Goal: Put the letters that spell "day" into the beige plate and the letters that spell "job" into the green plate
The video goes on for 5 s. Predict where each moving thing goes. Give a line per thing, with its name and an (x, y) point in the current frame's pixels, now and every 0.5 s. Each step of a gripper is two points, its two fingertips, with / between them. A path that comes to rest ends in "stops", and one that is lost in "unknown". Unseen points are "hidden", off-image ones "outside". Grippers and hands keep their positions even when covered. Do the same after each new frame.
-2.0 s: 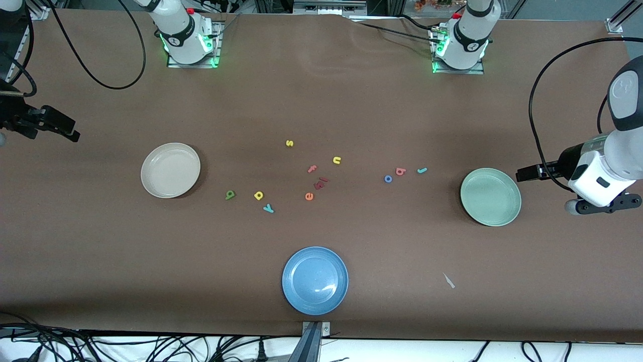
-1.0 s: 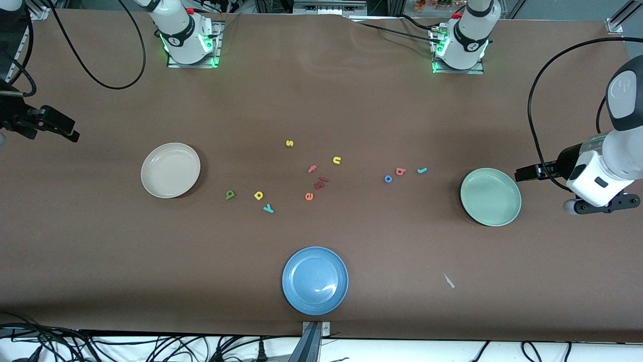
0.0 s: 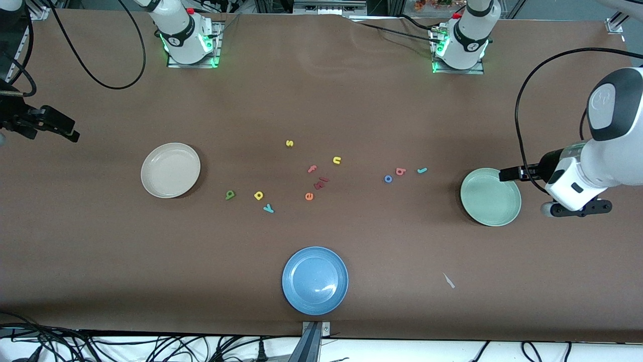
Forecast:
robot's left gripper: (500, 177)/(534, 174) (497, 177)/(530, 175) (497, 176)/(529, 174) (496, 176)/(529, 174) (496, 176)/(529, 174) (495, 176)/(528, 174) (488, 176)/(520, 174) (464, 178)/(494, 178) (430, 173)/(454, 174) (413, 169)/(434, 171) (410, 167)/(428, 169)
robot's right gripper: (37, 136)/(76, 139) (37, 136)/(76, 139) (38, 136)/(76, 139) (37, 137)/(76, 139) (37, 137)/(76, 139) (37, 137)/(76, 139) (38, 137)/(77, 140) (43, 138)/(82, 140) (94, 148)/(127, 158) (155, 162)/(183, 179) (211, 181)/(226, 204)

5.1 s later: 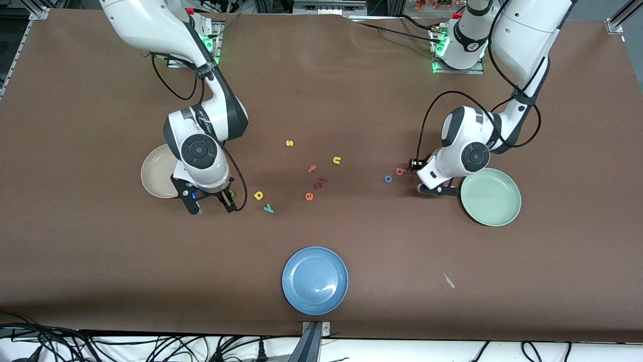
green letter d: (230, 194) hidden hidden hidden hidden hidden hidden hidden (172, 169) hidden (172, 169)
teal letter j: hidden hidden hidden hidden hidden hidden hidden (518, 181) (498, 190) (494, 189) hidden
robot's left gripper: (411, 167)/(426, 169) (413, 167)/(422, 168) (415, 168)/(420, 168) (413, 175)/(424, 175) (412, 175)/(423, 175) (416, 174)/(420, 175) (445, 169)/(448, 169) (514, 179)/(518, 179) (494, 190)/(501, 189) (465, 188)/(491, 185) (407, 182)/(432, 180)
robot's right gripper: (216, 183)/(229, 205) (225, 184)/(233, 200) (224, 186)/(231, 201) (227, 192)/(230, 198) (225, 190)/(228, 196) (184, 177)/(189, 183) (162, 169)/(168, 174) (162, 165)/(173, 175) (165, 164)/(185, 179) (213, 168)/(233, 184) (251, 183)/(269, 200)

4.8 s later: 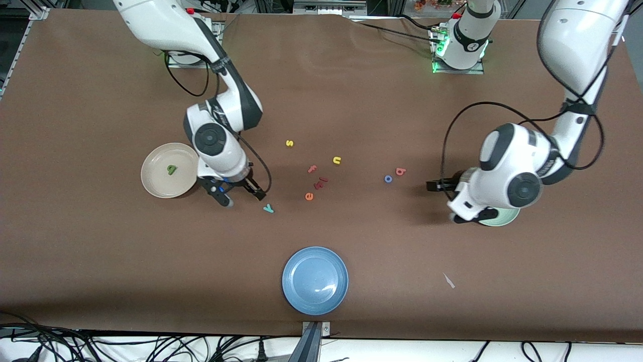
red letter b: (400, 171) hidden hidden hidden hidden hidden hidden hidden (478, 183) hidden hidden
robot's left gripper: (429, 184)/(456, 180) (392, 176)/(415, 174) (391, 168)/(409, 166) (390, 170)/(407, 168) (393, 171)/(406, 169) (395, 171)/(404, 169) (407, 182)/(416, 179) (469, 184)/(479, 181) (476, 182)/(486, 179) (458, 194)/(484, 187) (398, 195)/(423, 186)
robot's right gripper: (241, 178)/(259, 196) (252, 185)/(266, 202) (252, 187)/(264, 200) (256, 193)/(262, 200) (244, 198)/(249, 204) (200, 185)/(206, 191) (178, 169)/(184, 174) (175, 160)/(184, 167) (170, 157)/(190, 173) (204, 169)/(221, 188) (246, 190)/(265, 207)

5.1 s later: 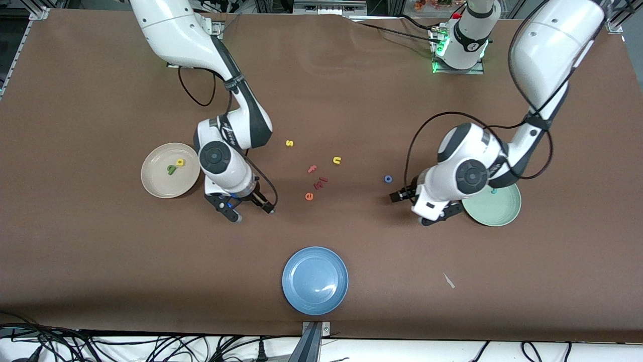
teal letter y: (268, 208) hidden hidden hidden hidden hidden hidden hidden hidden (178, 179) (178, 179)
blue letter o: (388, 179) (388, 179) hidden hidden hidden hidden hidden (478, 198) stops
robot's left gripper: (393, 196)/(418, 186) (379, 190)/(399, 182) (377, 186)/(396, 178) (379, 183)/(393, 177) (386, 183)/(392, 180) (449, 187)/(456, 184) (477, 193)/(484, 191) (476, 203)/(490, 198) (505, 211)/(536, 203) (511, 181)/(547, 175) (519, 182)/(555, 176)
robot's right gripper: (249, 192)/(268, 208) (256, 198)/(275, 214) (262, 203)/(274, 212) (263, 205)/(273, 212) (264, 207)/(271, 213) (232, 202)/(241, 208) (184, 180)/(194, 185) (170, 177)/(179, 180) (166, 174)/(184, 181) (164, 170)/(189, 178) (156, 169)/(186, 175)

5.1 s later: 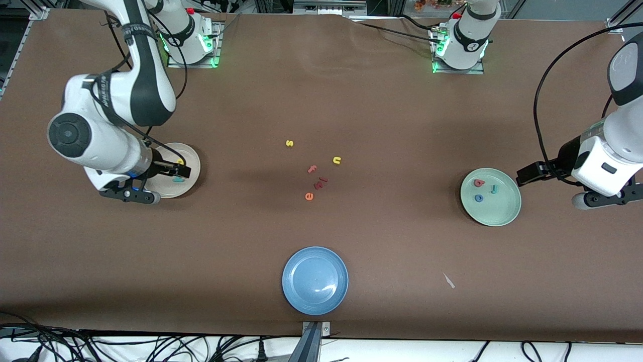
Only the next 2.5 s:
robot's right gripper: (154, 169)/(185, 174) (116, 165)/(151, 165) (76, 164)/(113, 163) (58, 142)/(97, 141) (53, 133)/(92, 133) (51, 132)/(91, 132)

